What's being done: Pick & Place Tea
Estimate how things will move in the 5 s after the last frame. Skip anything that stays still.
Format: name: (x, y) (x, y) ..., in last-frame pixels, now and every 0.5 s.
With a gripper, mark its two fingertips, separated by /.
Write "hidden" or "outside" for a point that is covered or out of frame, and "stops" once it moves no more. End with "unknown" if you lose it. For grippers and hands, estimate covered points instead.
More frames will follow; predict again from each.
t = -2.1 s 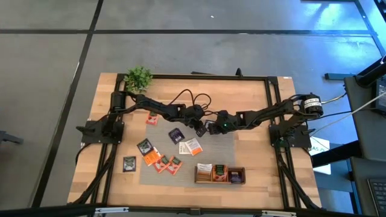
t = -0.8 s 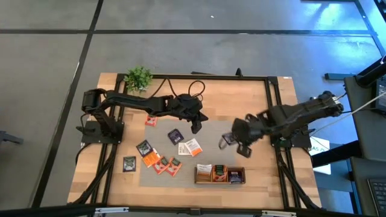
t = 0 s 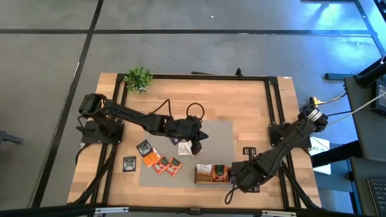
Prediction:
robot's right gripper: (246, 171)/(246, 171) (243, 172)/(243, 172) (242, 171)/(242, 170) (241, 176)/(240, 171) (238, 195)/(236, 189) (239, 193)/(238, 187) (238, 190)/(237, 184) (238, 188)/(238, 183) (235, 176)/(235, 171) (230, 167)/(230, 162) (229, 162)/(229, 156)

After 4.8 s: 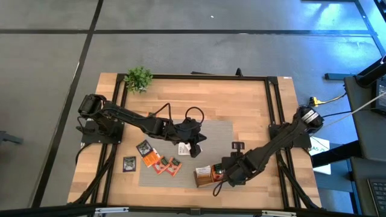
robot's left gripper: (206, 138)/(206, 138) (200, 159)/(200, 159) (189, 183)/(189, 183) (194, 177)/(194, 177) (195, 172)/(195, 172) (194, 170)/(194, 171) (190, 163)/(190, 163) (184, 145)/(184, 145) (185, 131)/(185, 131) (189, 127)/(189, 127) (188, 127)/(189, 128)
robot's right gripper: (231, 164)/(231, 159) (239, 154)/(240, 149) (248, 173)/(248, 168) (245, 175)/(244, 170) (245, 178)/(244, 173) (246, 177)/(245, 172) (247, 173)/(247, 168) (232, 151)/(232, 146) (218, 135)/(219, 130) (202, 132)/(202, 128) (199, 144)/(199, 141)

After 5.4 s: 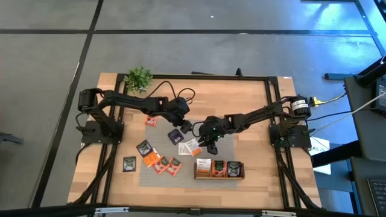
white and orange tea packet: (194, 147) (194, 147) (193, 147) (193, 148) (193, 149) (193, 149) (193, 149) (193, 148) (194, 144) (200, 142) (204, 150)
robot's left gripper: (188, 127)/(192, 130) (187, 130)/(192, 132) (185, 135)/(190, 137) (185, 141)/(190, 143) (185, 144)/(190, 145) (186, 145)/(191, 147) (189, 145)/(191, 146) (189, 146)/(190, 146) (190, 141)/(190, 141) (196, 135)/(196, 135) (203, 159)/(203, 159)
robot's right gripper: (199, 146)/(198, 142) (199, 149)/(199, 145) (200, 154)/(199, 150) (200, 155)/(199, 151) (200, 155)/(199, 151) (199, 155)/(198, 151) (199, 155)/(198, 151) (199, 155)/(198, 151) (200, 149)/(200, 145) (216, 134)/(216, 130) (222, 132)/(222, 128)

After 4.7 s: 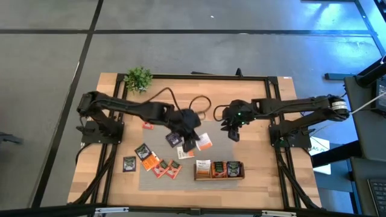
white and orange tea packet: (203, 142) (204, 156) (205, 167) stops
robot's left gripper: (199, 139)/(199, 139) (202, 165)/(202, 165) (202, 163)/(202, 164) (201, 165)/(201, 165) (201, 164)/(201, 165) (201, 161)/(201, 164) (194, 149)/(195, 153) (185, 147)/(186, 149) (182, 149)/(184, 150) (179, 148)/(183, 149) (178, 148)/(183, 149)
robot's right gripper: (221, 130)/(221, 126) (222, 136)/(222, 131) (222, 142)/(222, 138) (221, 142)/(221, 138) (221, 142)/(221, 138) (221, 142)/(221, 138) (218, 142)/(218, 138) (212, 141)/(212, 137) (198, 140)/(198, 136) (194, 148)/(194, 144) (193, 155)/(192, 150)

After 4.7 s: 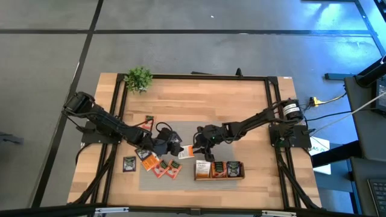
white and orange tea packet: (186, 152) (187, 152) (187, 151) (187, 150) (187, 149) (193, 153) (203, 160) (208, 164) (206, 163) (204, 165) (204, 165)
robot's left gripper: (179, 148)/(184, 149) (178, 149)/(182, 149) (176, 154)/(181, 153) (181, 153)/(185, 152) (183, 150)/(184, 150) (196, 147)/(196, 147) (203, 160)/(203, 160) (206, 164)/(206, 164) (204, 165)/(204, 165) stops
robot's right gripper: (193, 152)/(192, 148) (193, 155)/(192, 151) (194, 155)/(193, 151) (194, 155)/(193, 151) (194, 156)/(193, 152) (212, 150)/(210, 145) (226, 156)/(225, 152) (231, 159)/(231, 154) stops

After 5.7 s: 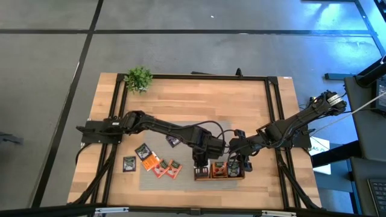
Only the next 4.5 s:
robot's left gripper: (202, 166)/(202, 167) (202, 165)/(202, 169) (217, 164)/(217, 169) (238, 183)/(236, 189) (227, 190)/(224, 196) (212, 186)/(210, 192) (214, 177)/(213, 184) (207, 153)/(207, 160) (198, 134)/(199, 139) (178, 130)/(179, 134)
robot's right gripper: (230, 159)/(229, 154) (229, 159)/(229, 154) (232, 179)/(230, 174) (228, 174)/(227, 168) (225, 186)/(224, 181) (219, 176)/(220, 171) (216, 168)/(216, 162) (227, 148)/(227, 141) (218, 136)/(219, 130) (191, 132)/(192, 127)

